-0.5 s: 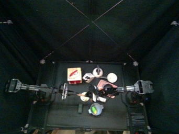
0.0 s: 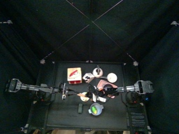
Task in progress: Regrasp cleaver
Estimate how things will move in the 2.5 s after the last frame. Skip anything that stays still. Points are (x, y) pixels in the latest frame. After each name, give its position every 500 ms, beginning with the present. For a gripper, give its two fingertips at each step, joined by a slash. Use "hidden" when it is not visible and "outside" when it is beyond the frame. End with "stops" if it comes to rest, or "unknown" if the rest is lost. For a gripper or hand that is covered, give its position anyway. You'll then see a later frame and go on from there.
toy cleaver with orange blade: (83, 95) (84, 97) (85, 99) stops
left gripper: (79, 93)/(78, 95) (77, 87)/(79, 97) (75, 93)/(79, 100) (78, 95)/(80, 100) (79, 98)/(80, 100) (80, 100)/(80, 100)

